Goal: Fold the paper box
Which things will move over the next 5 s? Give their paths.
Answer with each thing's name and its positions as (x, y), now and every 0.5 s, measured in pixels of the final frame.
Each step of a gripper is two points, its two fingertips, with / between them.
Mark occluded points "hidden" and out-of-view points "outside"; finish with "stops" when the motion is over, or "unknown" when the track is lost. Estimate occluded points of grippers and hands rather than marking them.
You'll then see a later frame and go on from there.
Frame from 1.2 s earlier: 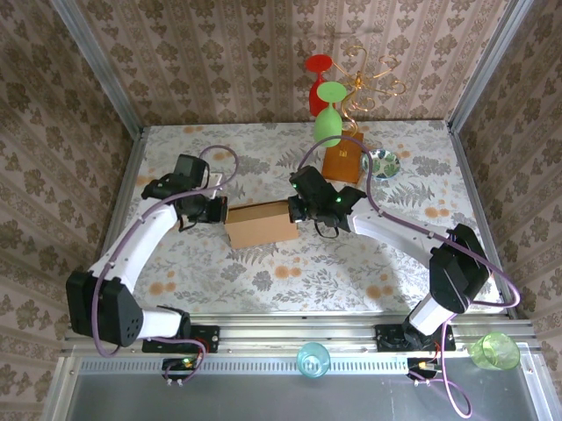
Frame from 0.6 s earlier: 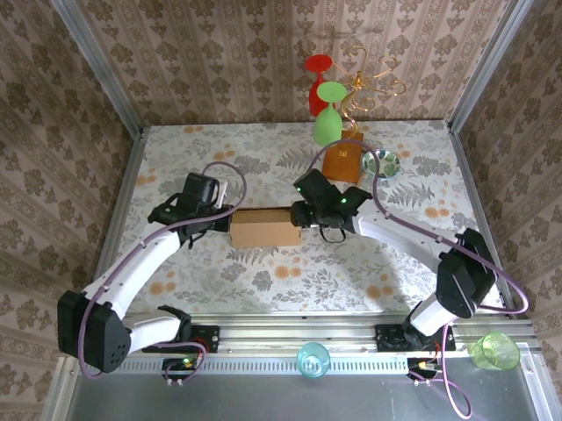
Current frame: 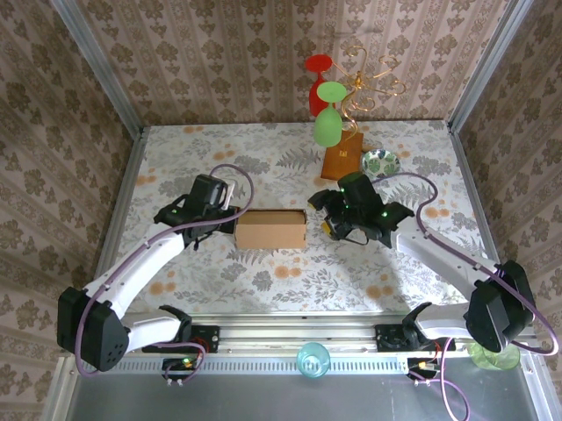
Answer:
brown cardboard box: (270, 229) (271, 229) (271, 229) (270, 228) (269, 227) (269, 227) (268, 227) (275, 227) (284, 226) stops
robot's left gripper: (232, 216)/(233, 216) (233, 216)/(233, 216) (231, 216)/(235, 217) (229, 221)/(244, 221) (217, 219)/(233, 210) (225, 222)/(235, 215) (230, 222)/(235, 218) (230, 231)/(234, 228) (234, 269)/(240, 264) (177, 219)/(201, 199) (151, 238)/(184, 232)
robot's right gripper: (310, 205)/(321, 224) (305, 207)/(310, 227) (304, 212)/(307, 226) (303, 213)/(305, 225) (303, 214)/(305, 225) (303, 215)/(305, 225) (303, 220)/(305, 227) (302, 229)/(307, 233) (329, 263)/(335, 266) (367, 206)/(400, 218) (396, 219)/(429, 226)

